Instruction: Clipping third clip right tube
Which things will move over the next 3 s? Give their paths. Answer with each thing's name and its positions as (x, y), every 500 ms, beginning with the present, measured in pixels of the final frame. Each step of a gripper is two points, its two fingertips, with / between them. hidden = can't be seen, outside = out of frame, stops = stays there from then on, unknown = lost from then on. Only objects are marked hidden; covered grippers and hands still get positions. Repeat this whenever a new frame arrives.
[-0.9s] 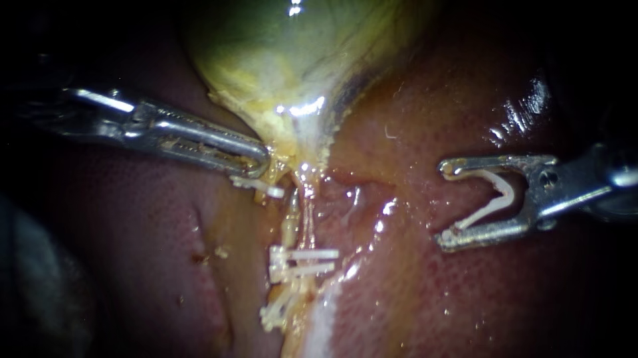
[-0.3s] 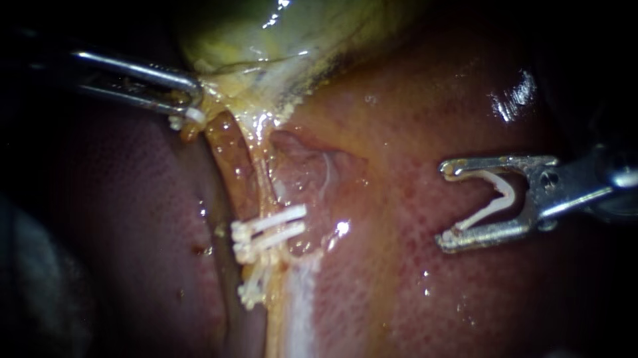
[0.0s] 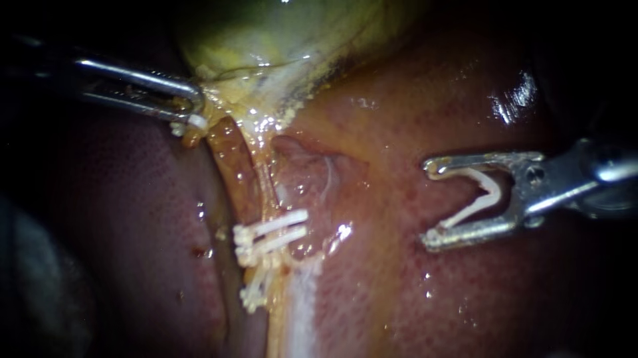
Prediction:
white surgical clip: (474, 198) (409, 217) (332, 190) (305, 170) (278, 151) (261, 139) (262, 138)
right gripper: (426, 166)/(422, 241) (364, 197)/(359, 259) (301, 171)/(284, 220) (270, 155)/(253, 198) (240, 139)/(222, 175) (221, 130)/(207, 158) (219, 133)/(215, 146)

